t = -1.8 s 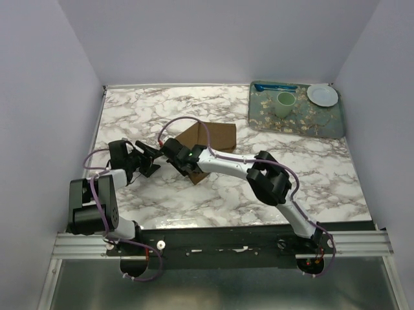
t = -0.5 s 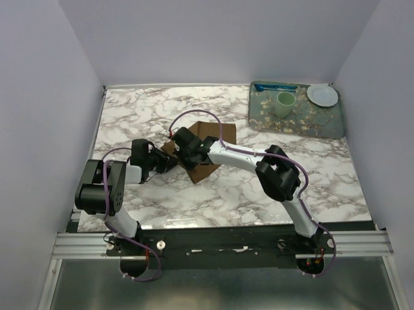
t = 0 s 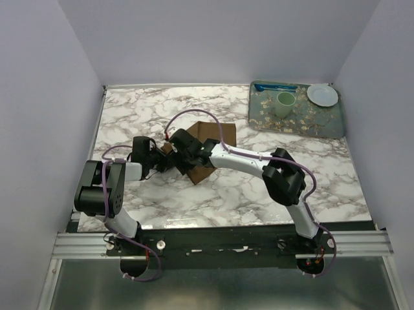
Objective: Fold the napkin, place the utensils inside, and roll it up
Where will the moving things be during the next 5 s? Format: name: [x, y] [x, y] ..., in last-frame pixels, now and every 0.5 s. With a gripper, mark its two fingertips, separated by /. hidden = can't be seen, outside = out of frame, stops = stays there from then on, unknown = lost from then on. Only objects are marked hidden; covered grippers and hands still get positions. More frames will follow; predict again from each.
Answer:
robot's left gripper: [178, 160]/[178, 160] [178, 160]/[178, 160] [178, 160]/[178, 160] [172, 159]/[177, 152] [167, 154]/[171, 149] [179, 159]/[180, 158] [185, 159]/[185, 159] [186, 157]/[186, 157] stops
robot's right gripper: [180, 169]/[190, 160] [181, 174]/[191, 162] [186, 166]/[191, 160] [186, 164]/[187, 163] [186, 164]/[187, 163] [188, 169]/[189, 169] [190, 169]/[190, 169] [196, 162]/[205, 157] [202, 170]/[204, 169] [201, 168]/[204, 166] [206, 170]/[208, 169]

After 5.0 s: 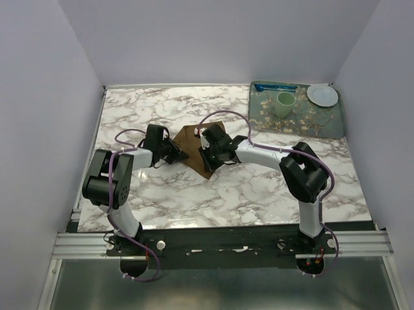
robot's left gripper: [186, 155]/[186, 155] [186, 155]/[186, 155] [182, 153]/[183, 151] [176, 144]/[176, 144] [176, 145]/[176, 145] [174, 137]/[174, 136] [185, 156]/[185, 156] [186, 154]/[186, 154] [186, 154]/[186, 154] [186, 153]/[186, 153] [174, 145]/[179, 140]
robot's right gripper: [206, 169]/[207, 168] [191, 159]/[192, 158] [192, 162]/[192, 162] [191, 163]/[191, 162] [190, 163]/[191, 163] [190, 163]/[190, 163] [191, 164]/[191, 164] [194, 166]/[201, 159] [190, 170]/[197, 163] [192, 166]/[194, 164] [187, 167]/[187, 167]

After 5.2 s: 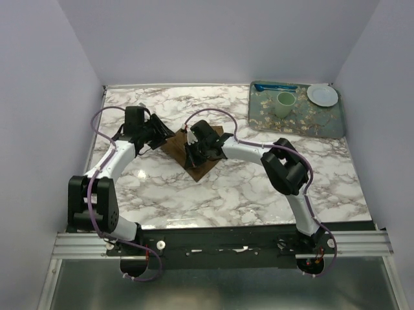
robot's left gripper: [167, 141]/[175, 135] [170, 165]/[178, 157] [173, 159]/[179, 153] [175, 155]/[176, 154] [175, 156]/[176, 155] [176, 157]/[177, 156] [176, 157]/[177, 155] [175, 157]/[177, 155] [166, 152]/[178, 142] [181, 153]/[184, 150] [185, 153]/[185, 153]
robot's right gripper: [187, 168]/[187, 168] [187, 171]/[187, 171] [187, 172]/[187, 172] [189, 170]/[189, 170] [191, 164]/[202, 156] [186, 175]/[196, 160] [186, 170]/[190, 165] [187, 170]/[188, 168] stops

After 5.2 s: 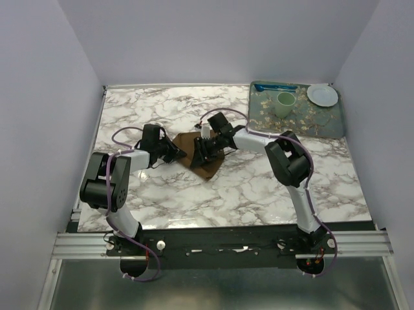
robot's left gripper: [185, 153]/[185, 153] [185, 153]/[185, 153] [185, 153]/[185, 153] [184, 153]/[185, 152] [173, 136]/[176, 133] [182, 152]/[183, 151] [182, 154]/[182, 154] [182, 153]/[182, 153] [182, 153]/[183, 153] [173, 141]/[179, 137] [182, 152]/[189, 146]
robot's right gripper: [192, 167]/[196, 166] [187, 169]/[198, 155] [191, 173]/[198, 160] [195, 168]/[197, 165] [192, 167]/[194, 167] [192, 171]/[193, 171] [193, 166]/[202, 163] [184, 172]/[195, 157] [191, 167]/[195, 163] [194, 162]/[196, 161] [192, 166]/[194, 166]

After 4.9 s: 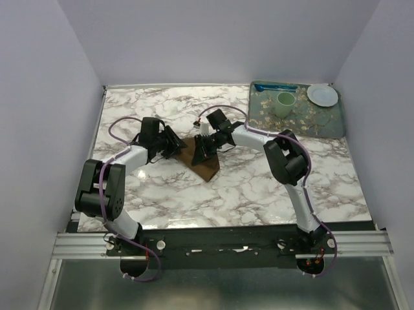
robot's left gripper: [180, 151]/[187, 145] [184, 154]/[190, 148] [183, 154]/[189, 147] [183, 154]/[189, 147] [180, 153]/[187, 144] [182, 148]/[189, 139] [188, 154]/[195, 145] [188, 156]/[194, 148] [187, 156]/[193, 147] [176, 152]/[184, 141] [168, 152]/[179, 142]
robot's right gripper: [193, 165]/[194, 165] [192, 167]/[197, 166] [182, 167]/[196, 155] [189, 172]/[199, 160] [192, 169]/[196, 166] [198, 165]/[200, 165] [195, 171]/[197, 171] [194, 167]/[206, 160] [189, 178]/[201, 165] [194, 173]/[197, 171] [192, 170]/[195, 170]

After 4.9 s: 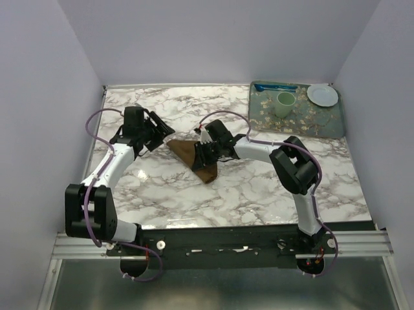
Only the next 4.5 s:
robot's left gripper: [163, 141]/[174, 131] [180, 164]/[189, 156] [178, 163]/[182, 160] [180, 162]/[182, 160] [180, 162]/[181, 160] [176, 164]/[183, 157] [168, 157]/[181, 147] [178, 154]/[184, 149] [182, 150]/[187, 145] [180, 149]/[185, 144]
robot's right gripper: [193, 170]/[195, 170] [192, 174]/[194, 173] [192, 173]/[194, 173] [186, 172]/[200, 161] [188, 177]/[201, 165] [192, 174]/[194, 172] [192, 173]/[194, 172] [193, 174]/[194, 175] [193, 174]/[196, 175] [186, 170]/[198, 159]

